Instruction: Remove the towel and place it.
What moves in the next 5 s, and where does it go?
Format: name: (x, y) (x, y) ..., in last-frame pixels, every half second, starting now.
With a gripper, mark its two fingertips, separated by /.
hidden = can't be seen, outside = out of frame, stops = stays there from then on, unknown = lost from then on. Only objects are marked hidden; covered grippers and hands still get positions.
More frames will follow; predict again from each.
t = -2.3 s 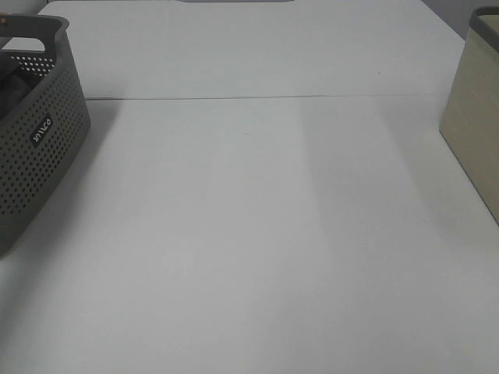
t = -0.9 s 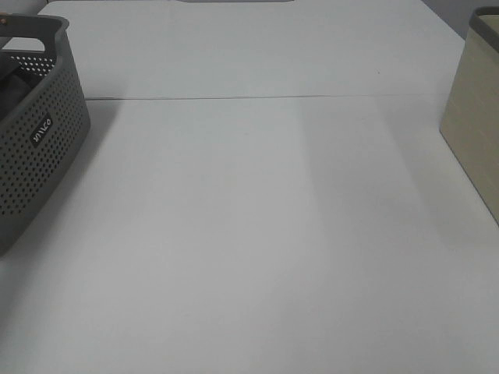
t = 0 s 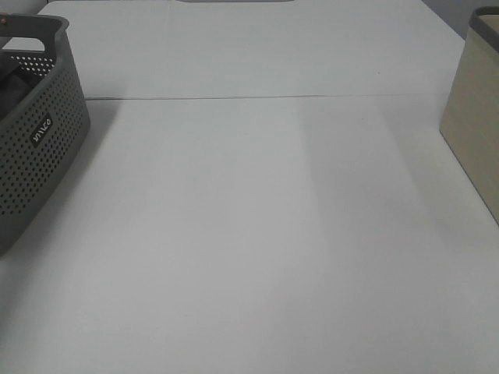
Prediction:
dark grey towel: (11, 90) (11, 90) (8, 89) (14, 75) (26, 65) (73, 69) (119, 74) (145, 78) (148, 81) (149, 79) (151, 76)
right gripper: outside outside outside outside outside outside outside (200, 104)/(217, 123) (208, 113)/(206, 140) outside outside

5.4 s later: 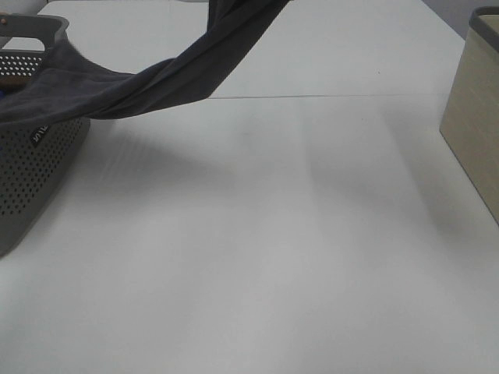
dark grey towel: (152, 74) (362, 74) (253, 76) (228, 89) (225, 71) (245, 58) (253, 55) (248, 59) (244, 62) (244, 95) (248, 146)

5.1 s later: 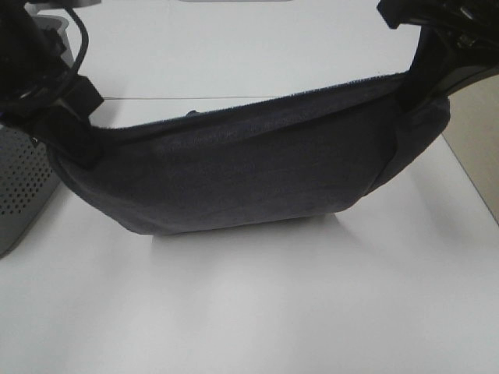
dark grey towel: (249, 160) (248, 202) (246, 244) (247, 269) (249, 277) stops
left gripper: (87, 166)/(95, 161) (92, 252)/(100, 247) (96, 339)/(106, 334) outside outside outside outside outside outside outside (172, 284)/(222, 320)
right gripper: (398, 105)/(406, 110) (416, 193)/(425, 197) (433, 280)/(443, 285) (445, 330)/(457, 334) outside outside outside outside outside outside (393, 289)/(443, 276)

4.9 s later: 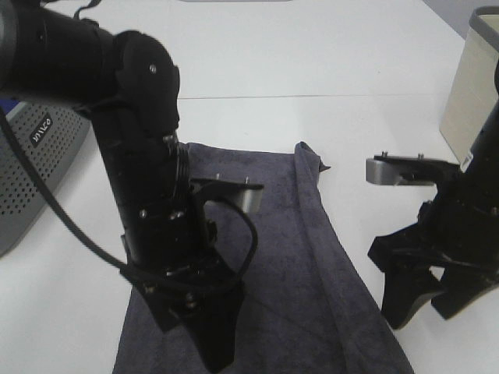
dark grey towel: (249, 278) (249, 278) (249, 278) (249, 278) (249, 278) (249, 278) (249, 278) (250, 278) (251, 278) (253, 274) (257, 259)
left gripper: (166, 329)/(219, 369) (161, 209)/(208, 228) (139, 122)/(184, 115) (161, 141)/(205, 132) (159, 157)/(199, 141) (150, 157)/(190, 139) (164, 158)/(203, 141) (183, 158)/(223, 145) (189, 157)/(213, 152) (198, 151)/(204, 149) (193, 120)/(198, 118)
right gripper: (392, 326)/(444, 316) (394, 201)/(441, 197) (395, 88)/(437, 98) (359, 112)/(398, 123) (333, 134)/(367, 148) (325, 142)/(357, 158) (311, 142)/(343, 159) (285, 146)/(316, 159) (303, 154)/(317, 156) (317, 145)/(322, 145) (321, 103)/(326, 104)

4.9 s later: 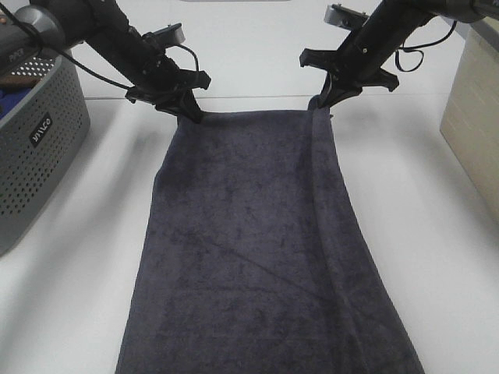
dark grey towel: (257, 260) (260, 248) (262, 235) (261, 216) (261, 218) (260, 222) stops
left gripper: (194, 122)/(200, 120) (186, 105)/(191, 102) (181, 82)/(186, 79) (181, 59)/(187, 57) (185, 72)/(191, 69) (189, 85)/(196, 82) (178, 85)/(198, 85) (158, 78)/(197, 82) (149, 88)/(197, 86) (143, 104)/(197, 103) (125, 129)/(184, 132)
right gripper: (319, 106)/(324, 107) (331, 87)/(337, 89) (331, 66)/(337, 68) (335, 44)/(341, 46) (328, 51)/(342, 54) (320, 62)/(345, 67) (323, 68)/(353, 71) (331, 74)/(363, 72) (347, 102)/(381, 101) (371, 126)/(410, 125) (394, 149)/(436, 147)

